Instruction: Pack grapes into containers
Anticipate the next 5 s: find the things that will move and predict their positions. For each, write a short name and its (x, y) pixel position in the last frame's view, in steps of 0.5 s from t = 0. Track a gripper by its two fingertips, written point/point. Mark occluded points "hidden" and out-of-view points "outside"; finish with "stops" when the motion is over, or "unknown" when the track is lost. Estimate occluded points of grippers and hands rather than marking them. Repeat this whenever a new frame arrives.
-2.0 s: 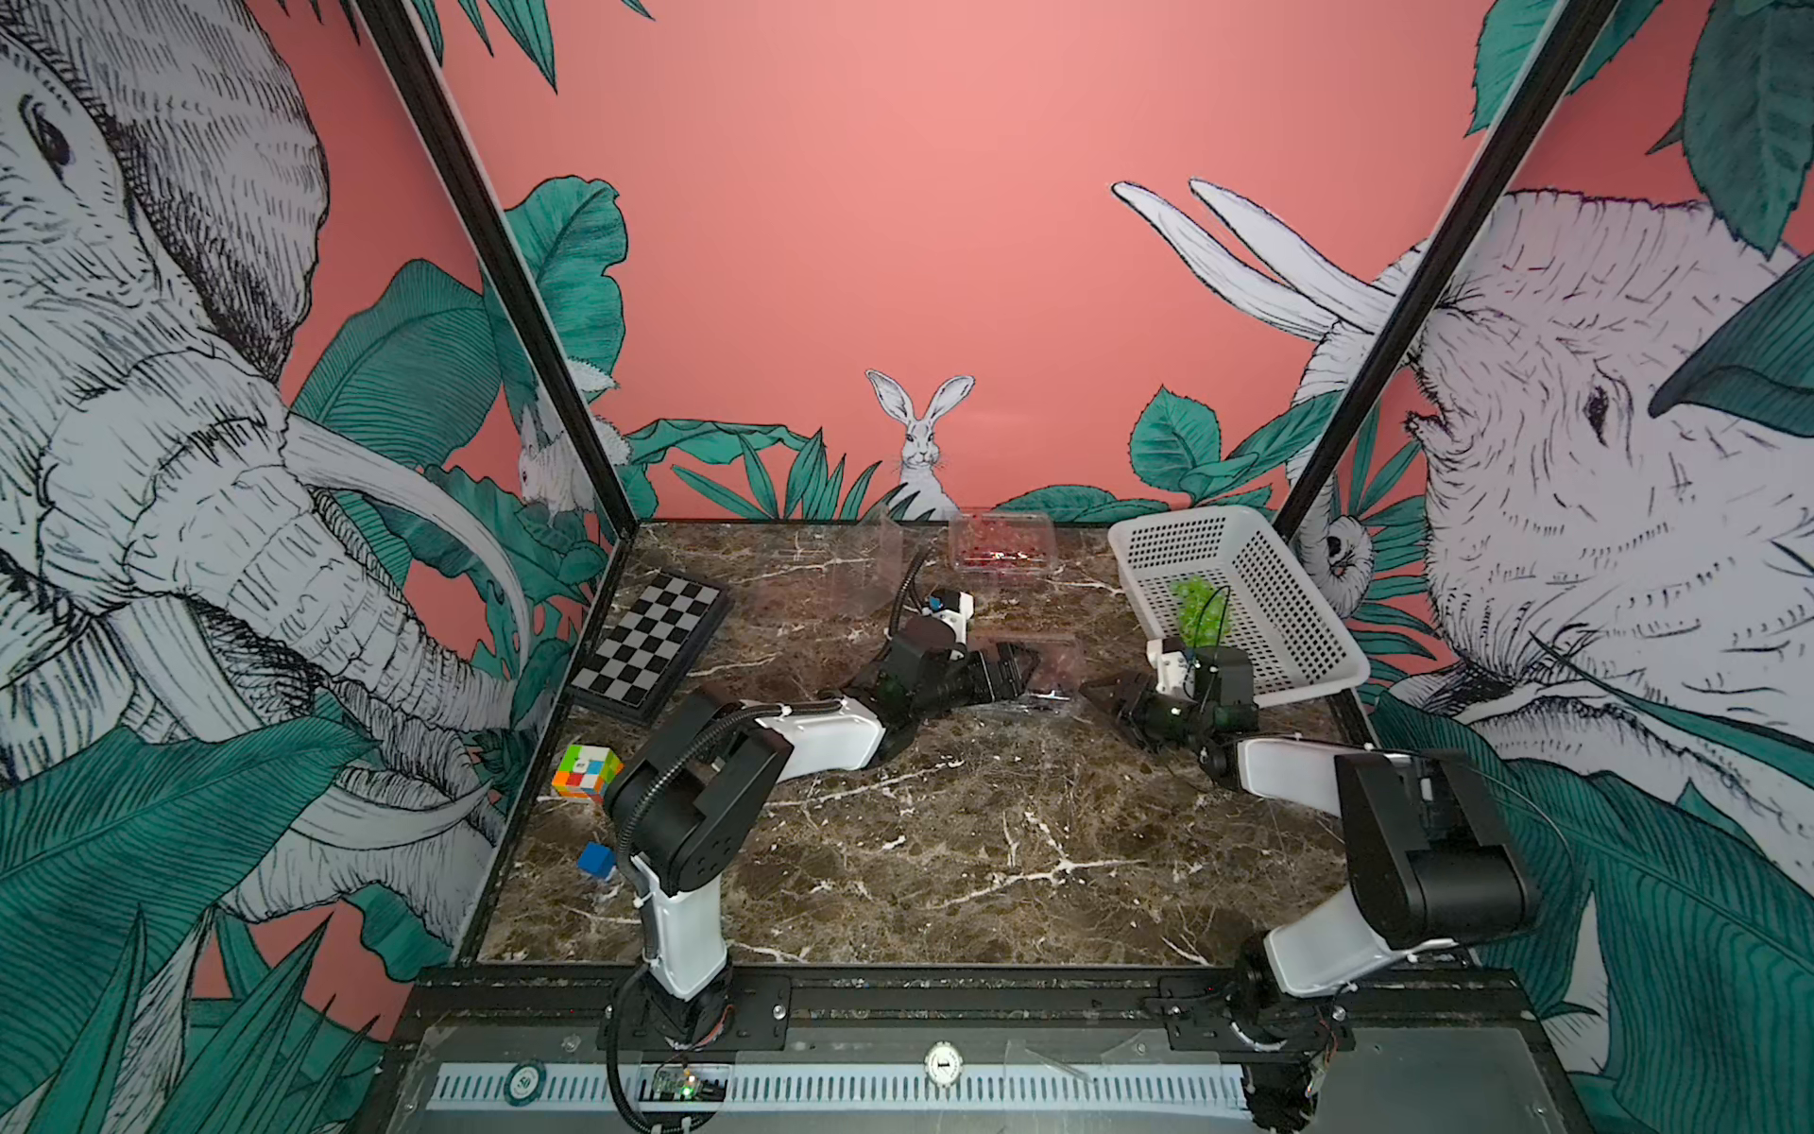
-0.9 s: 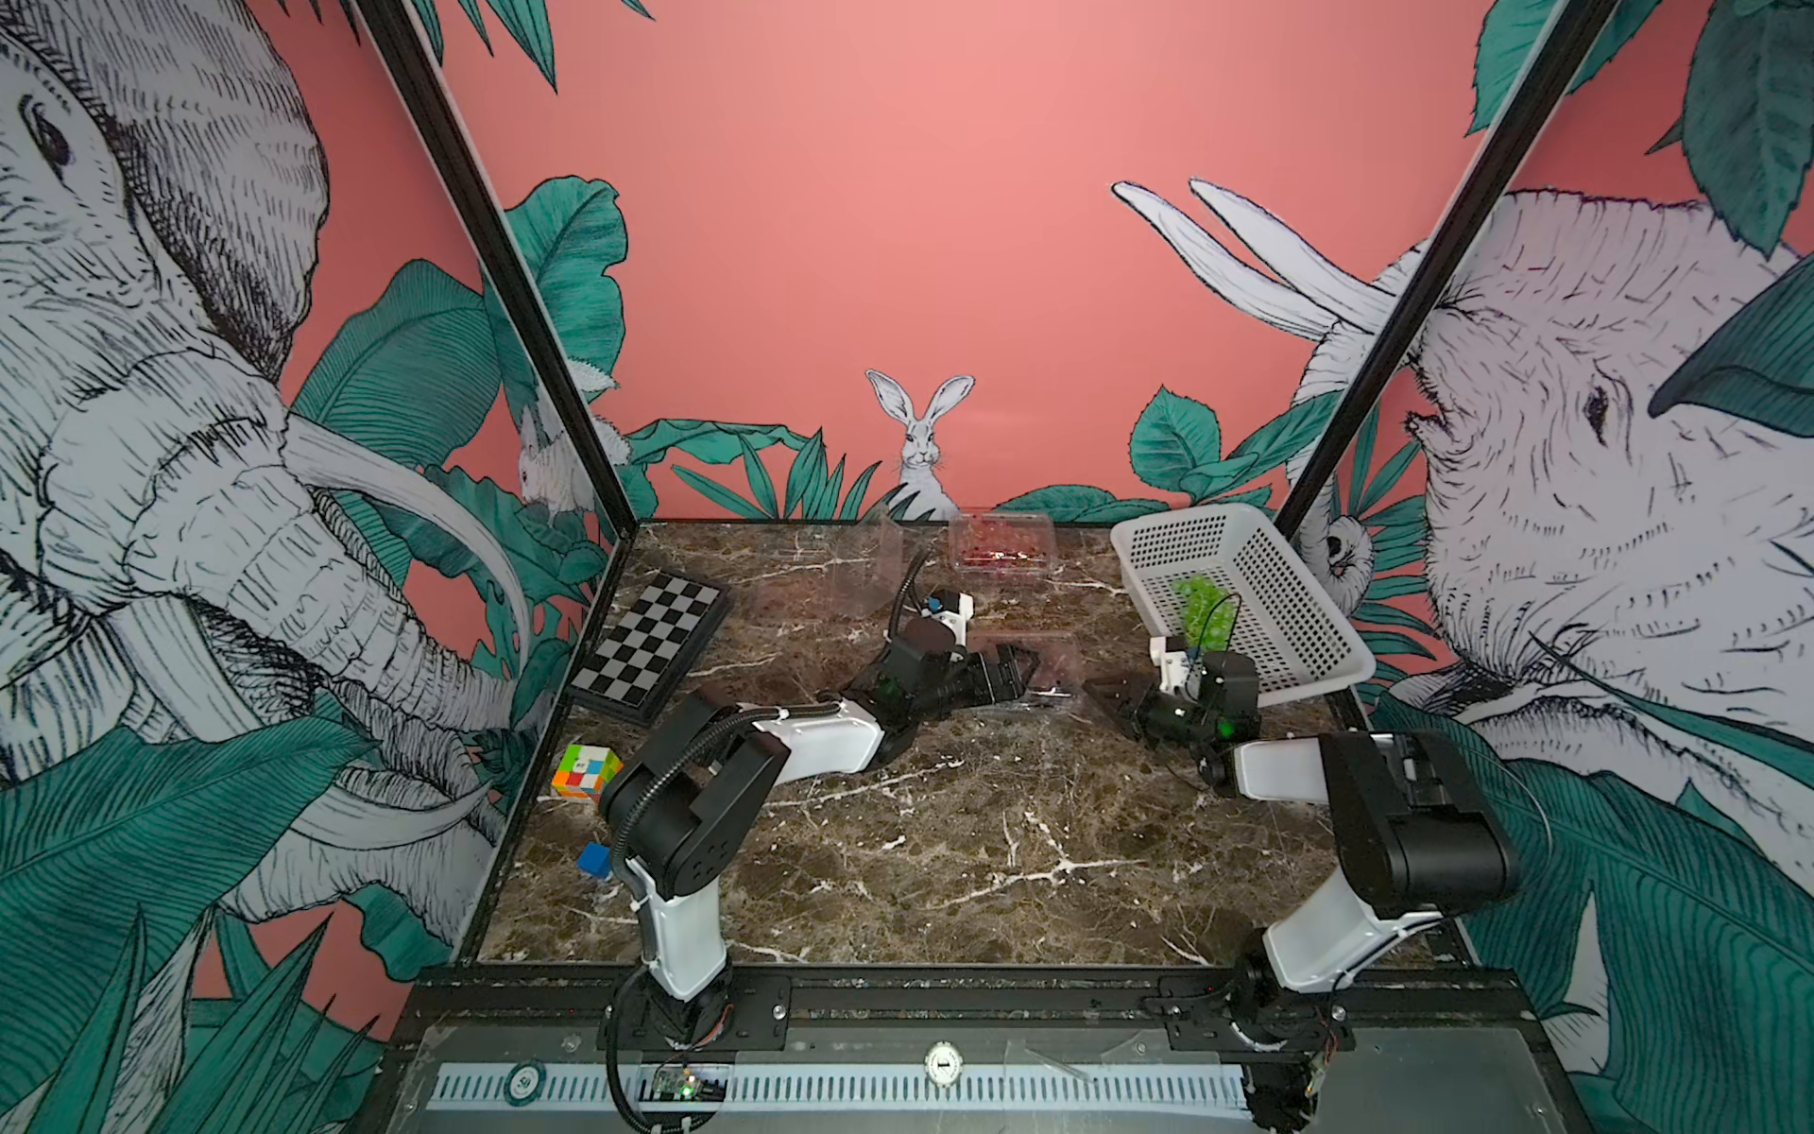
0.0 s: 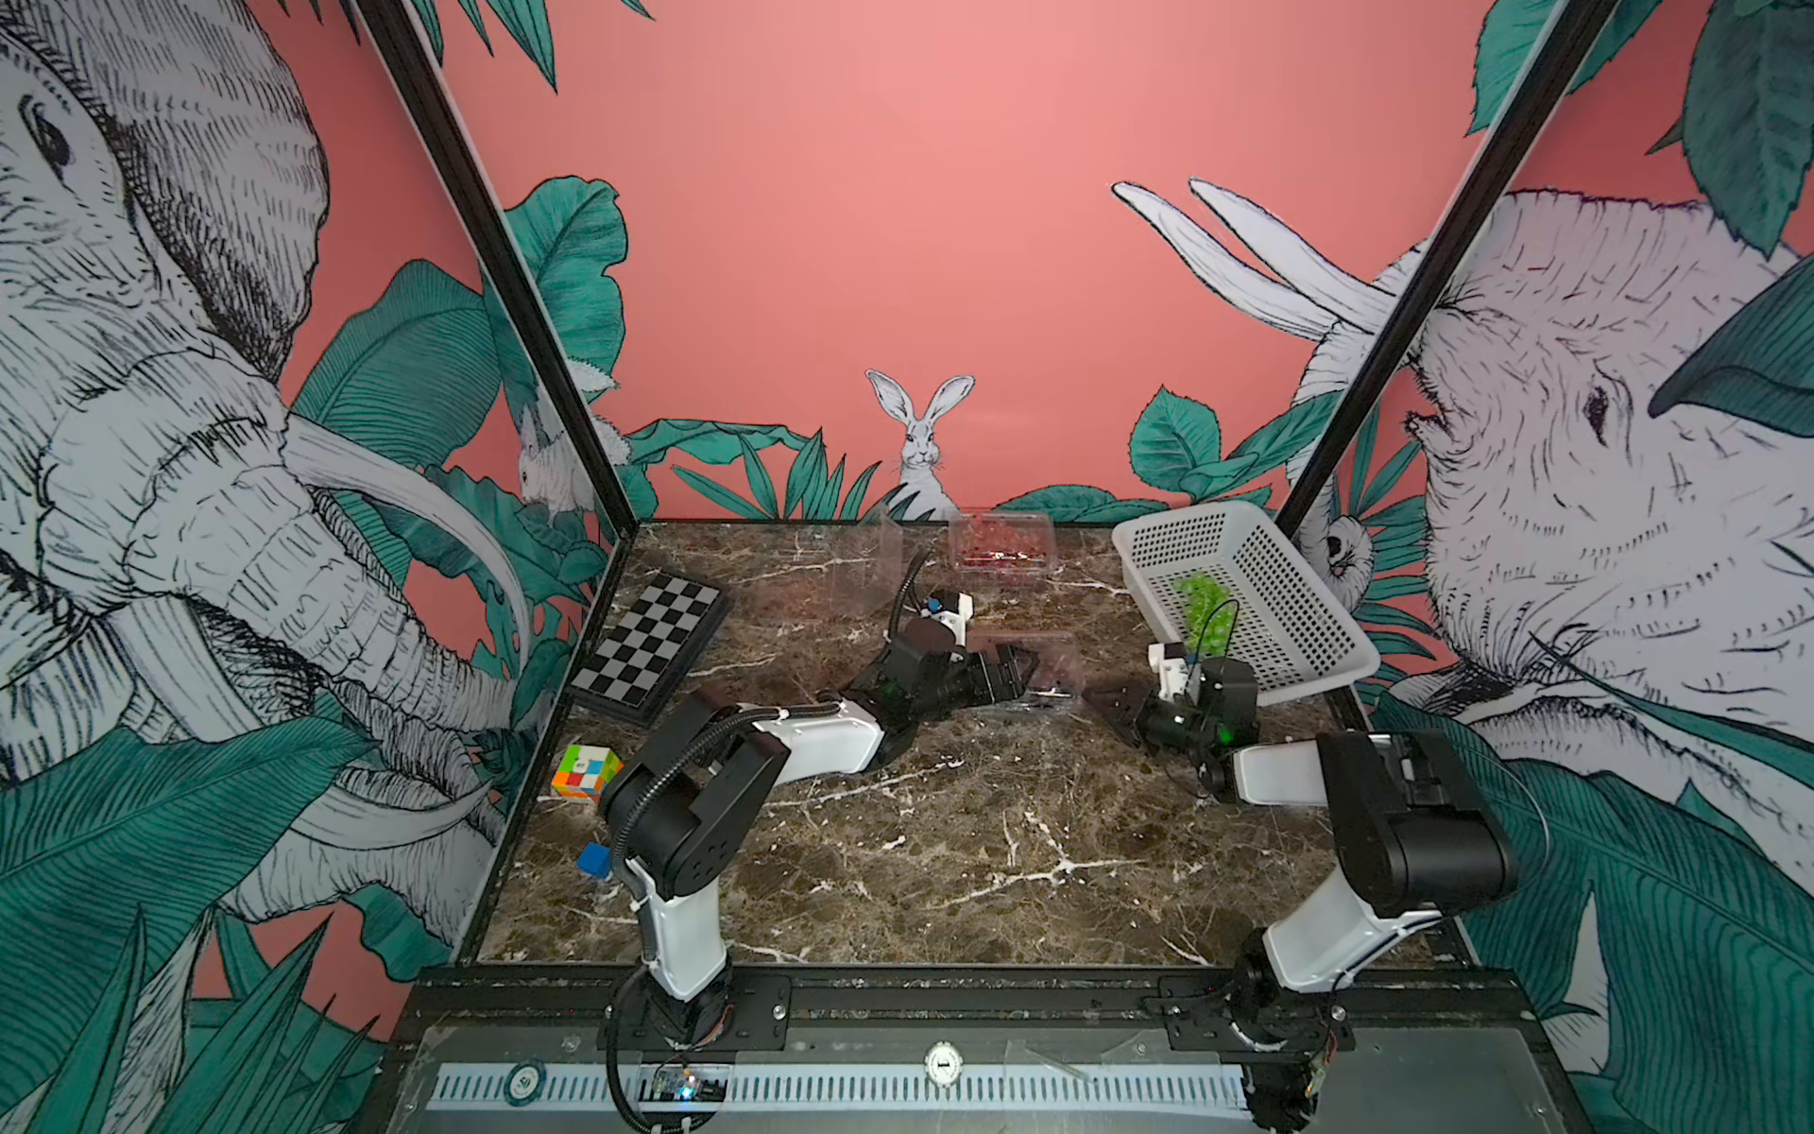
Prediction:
clear clamshell with dark grapes: (1020, 675) (1020, 675) (1014, 675) (1000, 675) (992, 675) stops
robot's right gripper: (1085, 695)/(1090, 705) (1087, 679)/(1097, 696) (1067, 669)/(1078, 685) (1021, 668)/(1033, 680) (1034, 691)/(1049, 705) (1034, 696)/(1042, 708) (1034, 690)/(1039, 699) stops

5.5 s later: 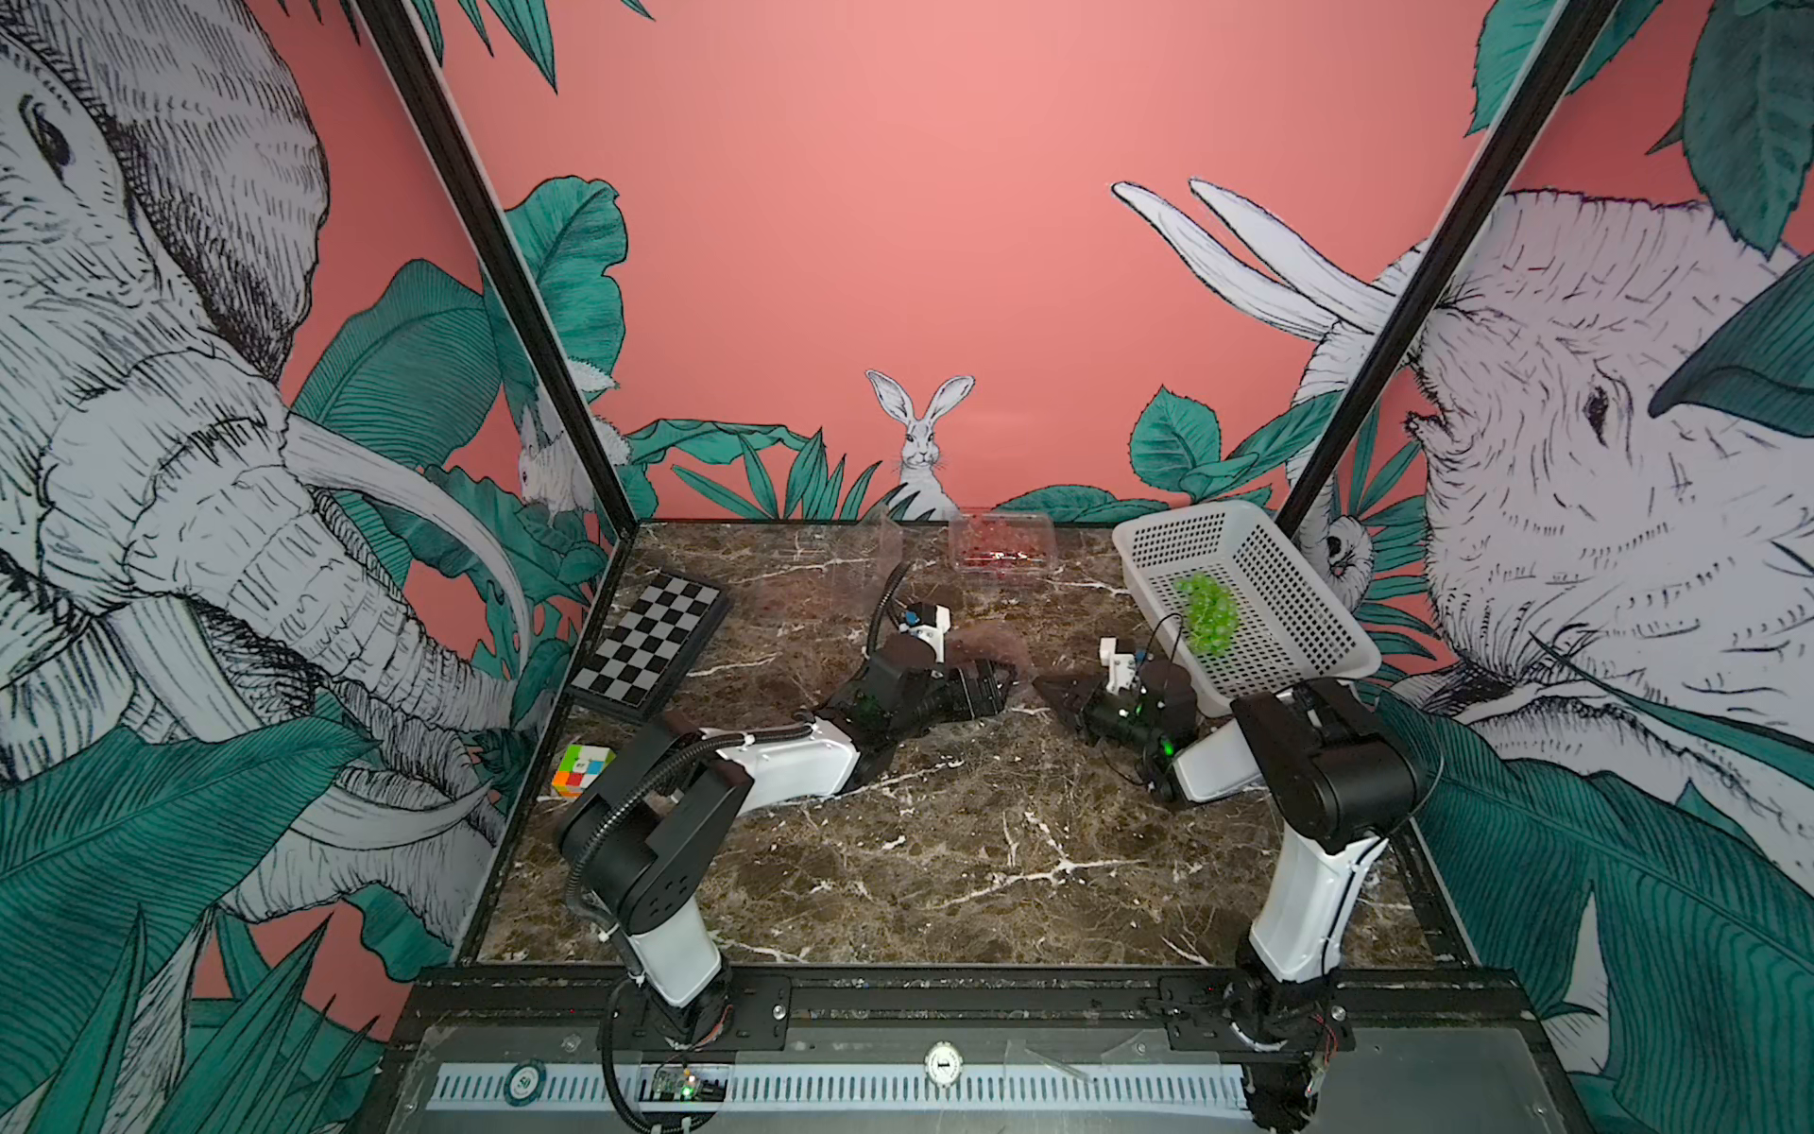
robot's left gripper: (963, 678)/(1014, 670) (963, 679)/(1014, 671) (962, 679)/(1013, 672) (963, 679)/(1014, 672) (961, 679)/(1012, 672) (931, 673)/(987, 666) (867, 681)/(920, 658) (905, 671)/(952, 646) (948, 652)/(994, 630) (926, 675)/(973, 657) (918, 703)/(957, 680)
robot's right gripper: (1035, 685)/(1036, 688) (1034, 683)/(1034, 687) (1033, 680)/(1033, 684) (1031, 679)/(1031, 680) (1029, 679)/(1029, 680) (1033, 678)/(1038, 690) (1028, 641)/(1062, 665) (1025, 674)/(1063, 699) (1051, 677)/(1090, 704) (1043, 665)/(1080, 694) (1020, 669)/(1056, 698)

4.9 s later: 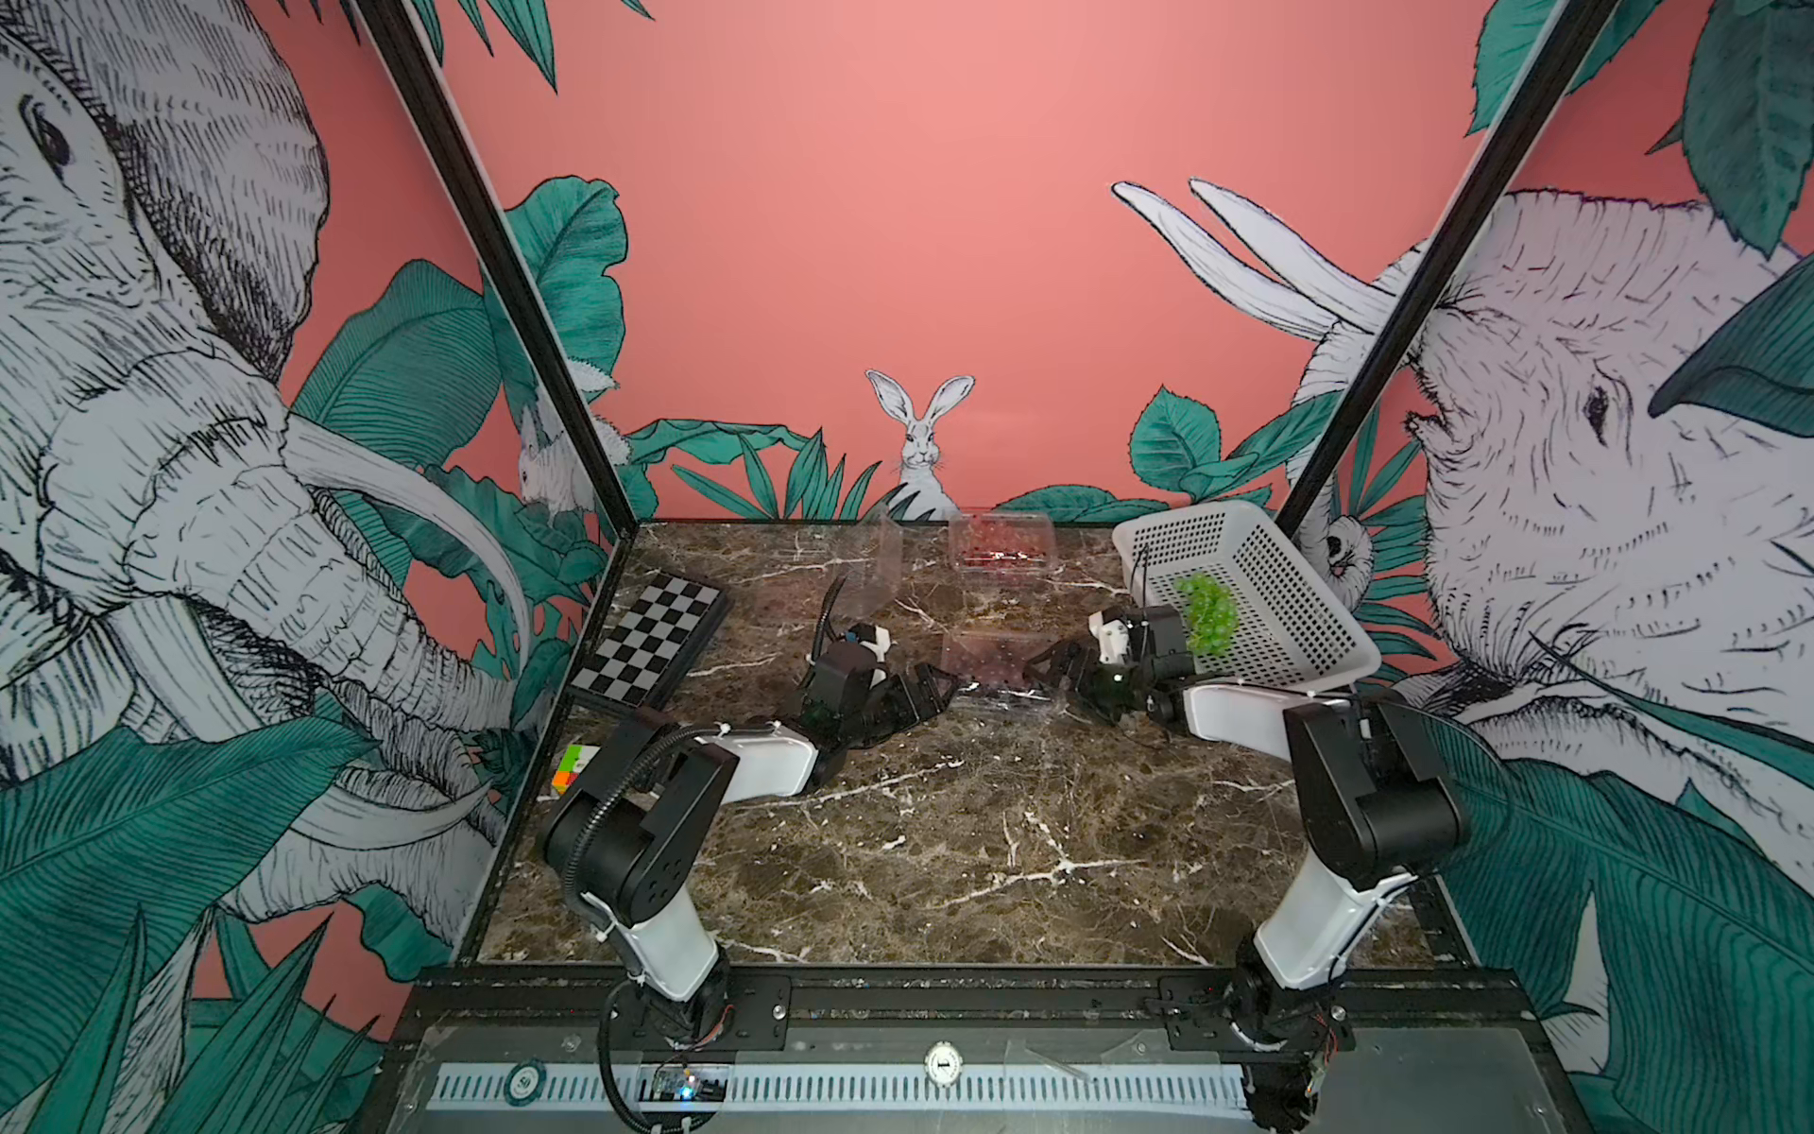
robot's left gripper: (917, 705)/(958, 681) (922, 704)/(954, 683) (929, 708)/(948, 695) (938, 697)/(949, 690) (944, 691)/(952, 686) (950, 688)/(953, 686) (951, 686)/(952, 685) (933, 698)/(960, 685) (928, 654)/(980, 645) (956, 678)/(1002, 663) (966, 663)/(1011, 645)

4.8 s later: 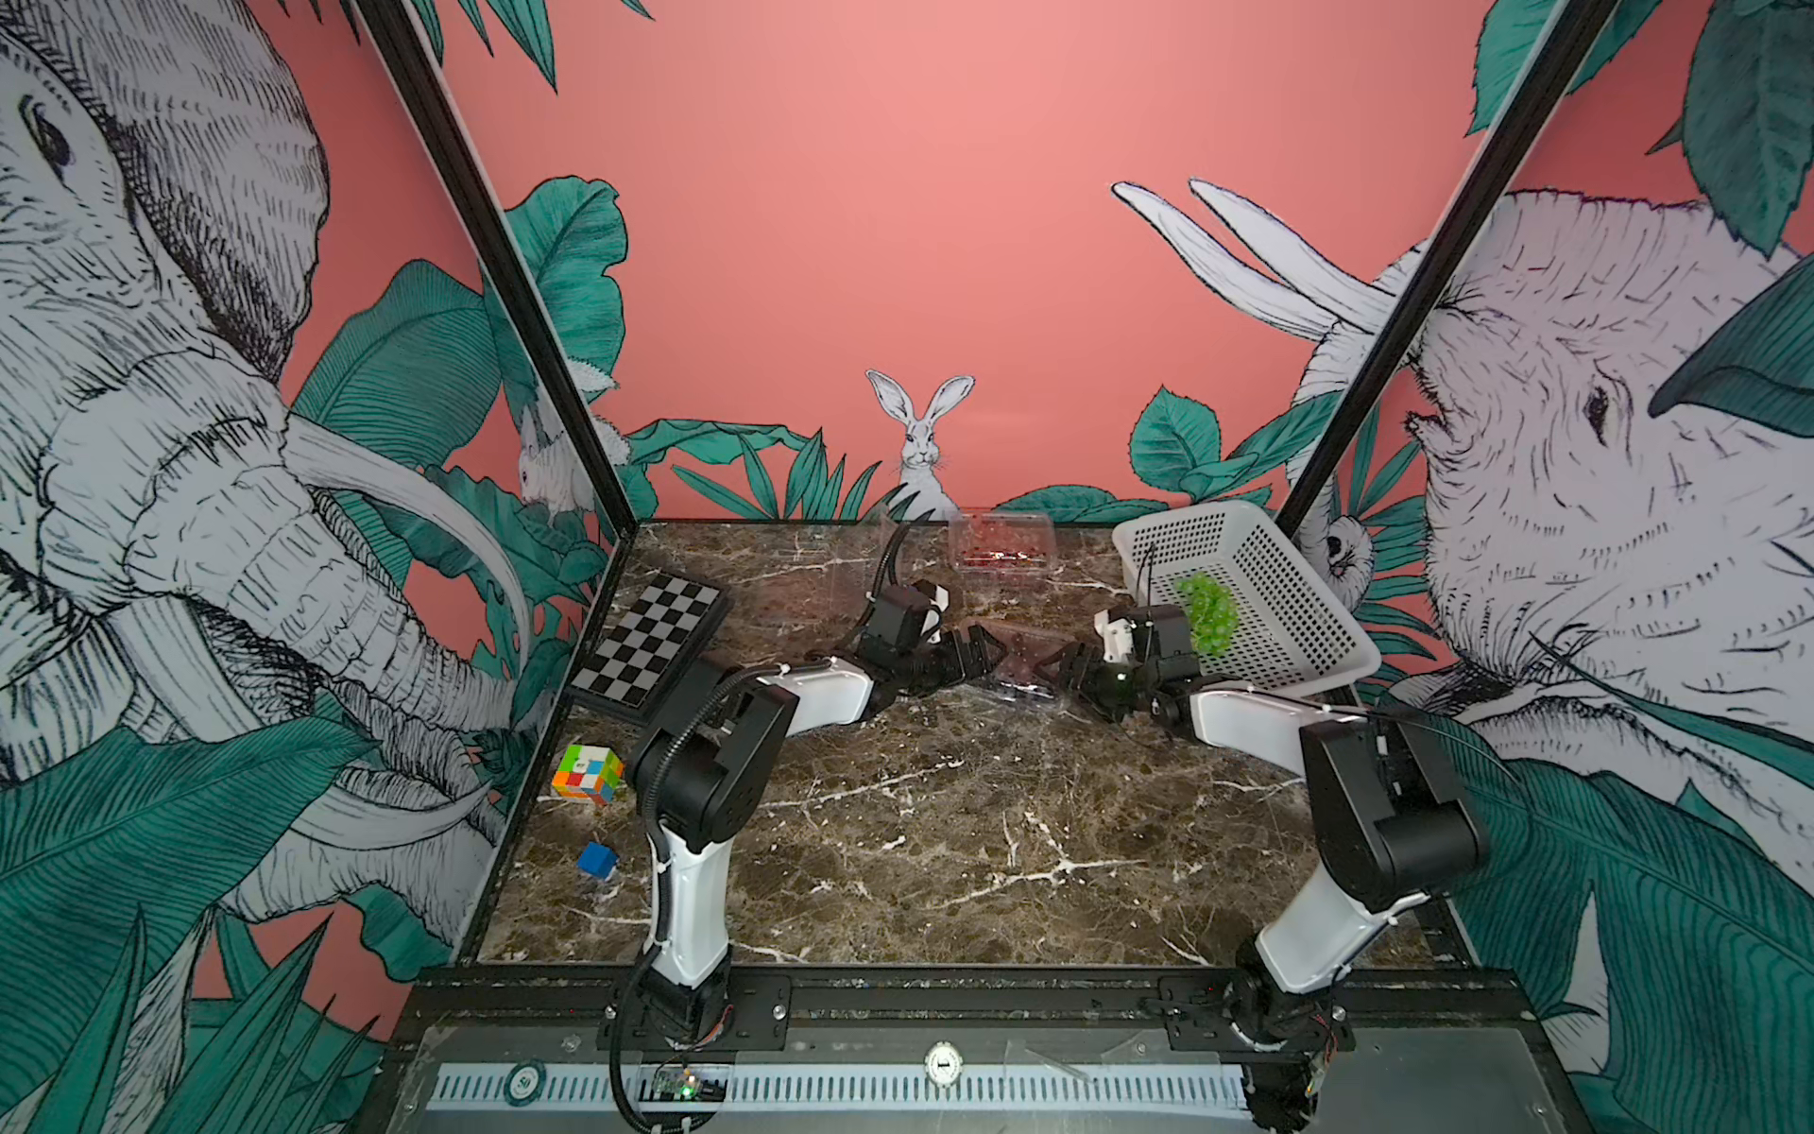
clear clamshell with dark grapes: (1020, 666) (1017, 641) (1013, 622) stops
robot's left gripper: (963, 669)/(1008, 651) (964, 652)/(1009, 633) (959, 635)/(1002, 612) (957, 629)/(999, 604) (958, 622)/(1000, 596) (960, 622)/(1001, 596) (962, 620)/(1003, 594) (962, 622)/(1003, 597) (936, 638)/(986, 620) (852, 542)/(913, 533) (854, 555)/(895, 551)
robot's right gripper: (1034, 670)/(1058, 691) (1029, 639)/(1053, 657) (1025, 616)/(1047, 633) (1023, 611)/(1044, 629) (1025, 609)/(1045, 627) (1028, 603)/(1048, 621) (1032, 601)/(1052, 621) (1034, 598)/(1058, 623) (1049, 596)/(1084, 626) (1052, 620)/(1092, 646) (1048, 649)/(1084, 669)

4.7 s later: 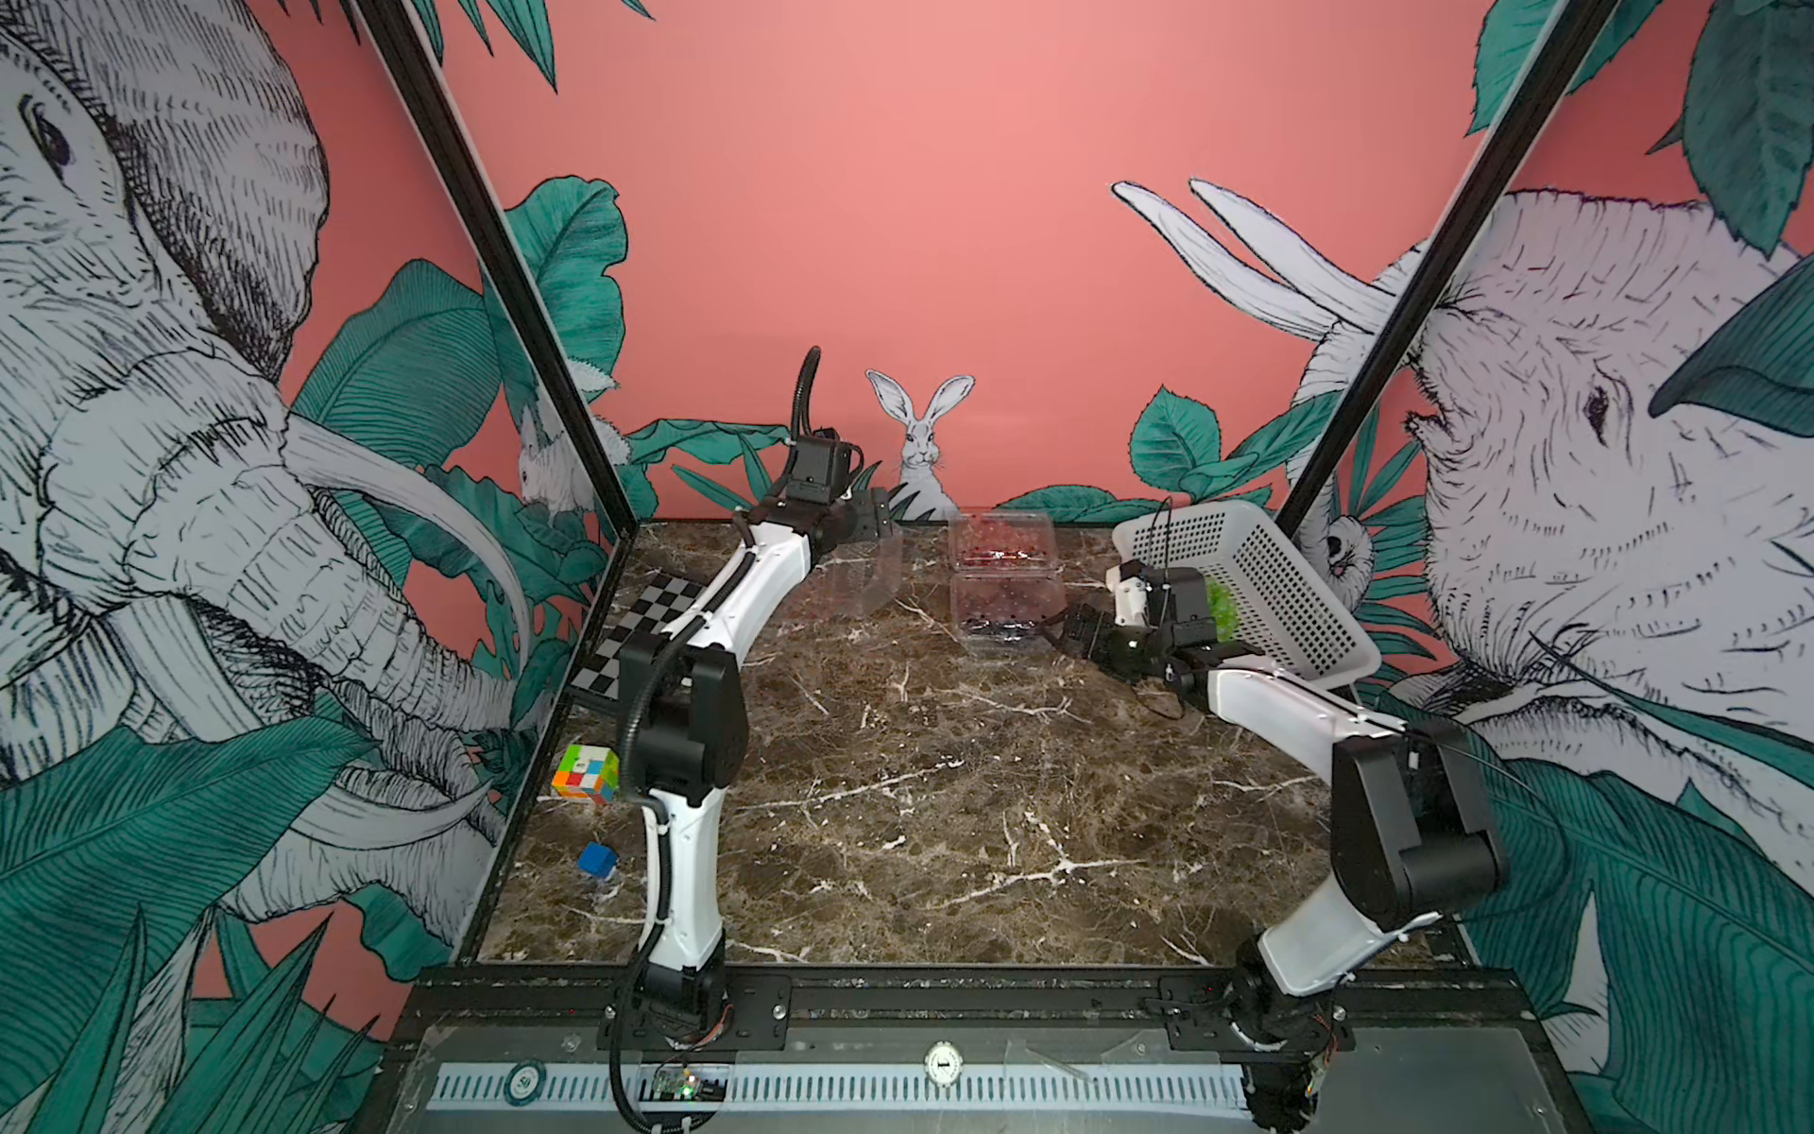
empty clear clamshell: (865, 567) (865, 570) (848, 598) (879, 663) (870, 669) (883, 652) (902, 672) (903, 682) stops
robot's left gripper: (834, 520)/(887, 513) (865, 558)/(895, 554) (863, 606)/(879, 603) (891, 708)/(907, 707) (863, 706)/(899, 704) (859, 690)/(905, 678) (883, 727)/(928, 713) (885, 741)/(930, 726) (878, 747)/(925, 732) (877, 747)/(924, 732) (862, 736)/(915, 723)
robot's right gripper: (1043, 628)/(1083, 651) (1049, 649)/(1083, 668) (1047, 648)/(1078, 667) (1044, 669)/(1077, 687) (1022, 662)/(1058, 672) (958, 623)/(995, 622) (936, 625)/(968, 622) (905, 656)/(932, 650) (901, 663)/(923, 655) (918, 701)/(933, 695) (926, 681)/(928, 680)

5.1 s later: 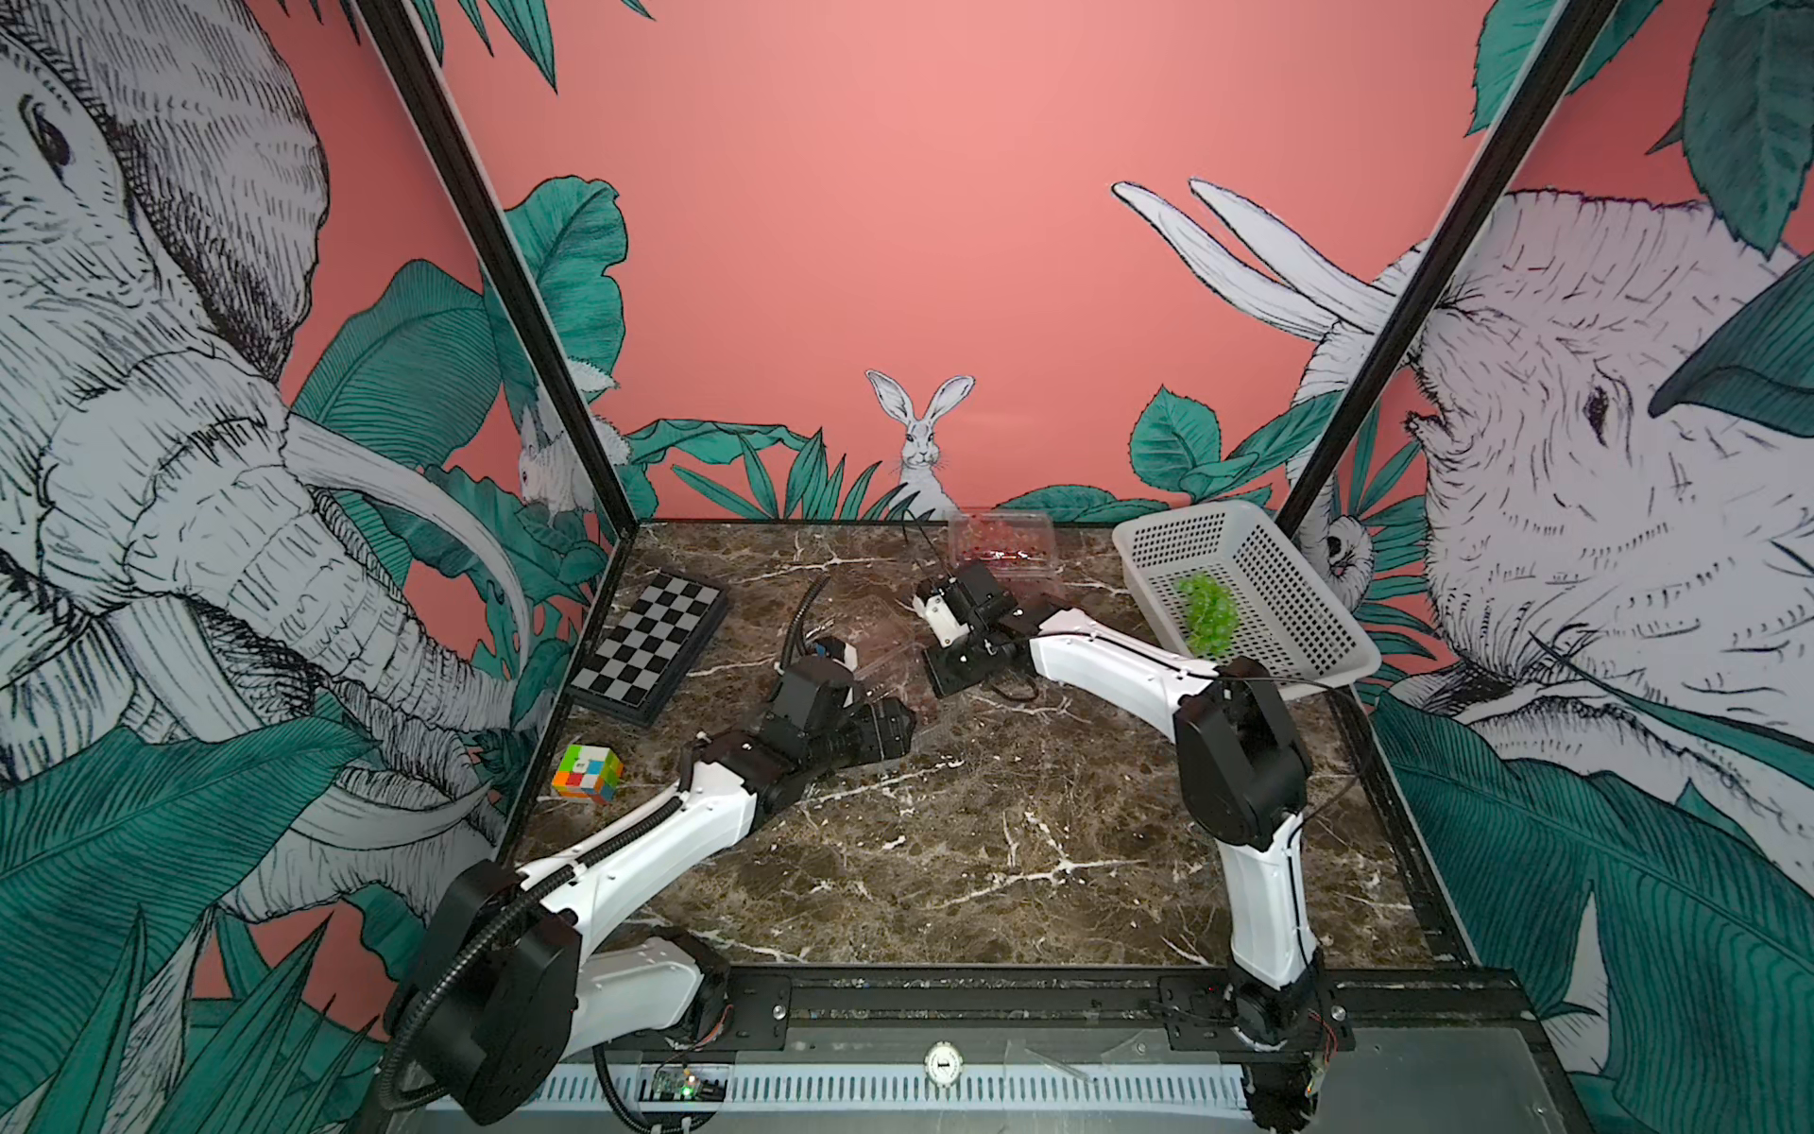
empty clear clamshell: (910, 689) (938, 675) (961, 673) (985, 671) (1004, 670) (1008, 674) (1017, 670) stops
robot's left gripper: (860, 729)/(914, 717) (872, 644)/(934, 634) (919, 668)/(976, 656) (933, 678)/(987, 664) (940, 687)/(994, 672) (947, 693)/(1000, 677) (961, 672)/(1013, 656) (962, 670)/(1014, 655) (960, 675)/(1012, 661) (952, 677)/(1006, 664) (931, 659)/(988, 651)
robot's right gripper: (929, 678)/(929, 678) (978, 657)/(978, 657) (1078, 718)/(1078, 718) (1066, 699)/(1066, 699) (1057, 698)/(1067, 701) (1056, 697)/(1064, 700) (1060, 693)/(1067, 695) (1052, 684)/(1071, 689) (1046, 684)/(1076, 692) (1048, 674)/(1095, 686) (1075, 648)/(1135, 662)

